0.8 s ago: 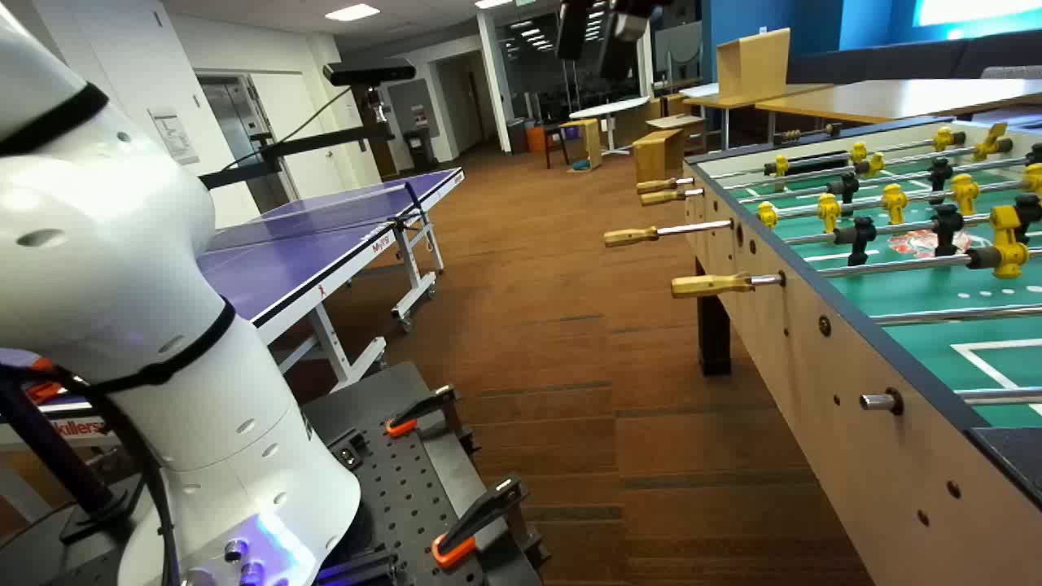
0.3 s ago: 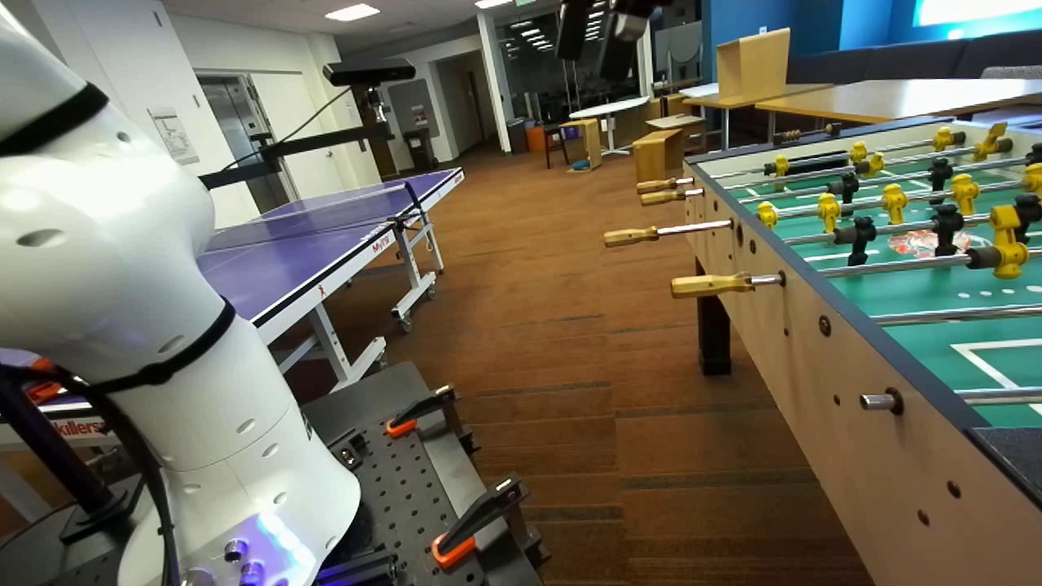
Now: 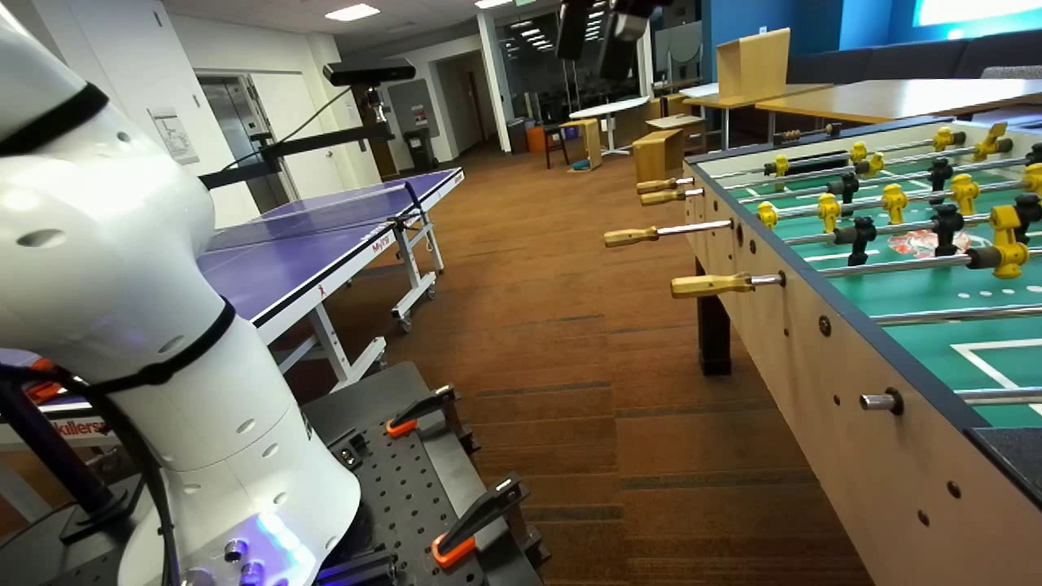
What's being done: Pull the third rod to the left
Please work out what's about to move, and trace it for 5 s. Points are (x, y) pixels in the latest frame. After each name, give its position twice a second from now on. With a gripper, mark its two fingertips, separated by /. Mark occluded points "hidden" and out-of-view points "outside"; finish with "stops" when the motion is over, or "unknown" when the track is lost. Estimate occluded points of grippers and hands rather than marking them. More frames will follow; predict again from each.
gripper: (617, 79)/(573, 61) (677, 101)/(631, 80) (731, 205)/(691, 175) (733, 270)/(700, 236) (735, 272)/(702, 238) (732, 282)/(704, 250) (733, 295)/(706, 263) (733, 299)/(707, 267) (724, 295)/(712, 279) (721, 294)/(711, 280) (708, 293)/(698, 280)

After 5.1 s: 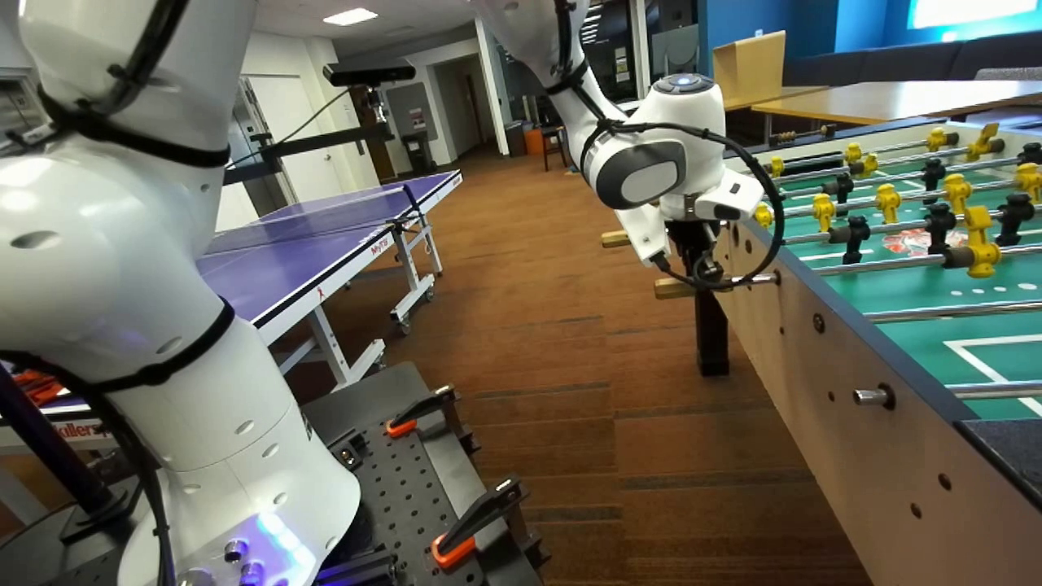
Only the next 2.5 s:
foosball rod with wooden handle: (847, 270) (827, 272) (817, 273) (809, 275) stops
gripper: (704, 294)/(695, 280) (662, 298)/(654, 285) (635, 301)/(628, 288) (621, 302)/(610, 278) (592, 251)/(577, 222) (582, 212)/(570, 188)

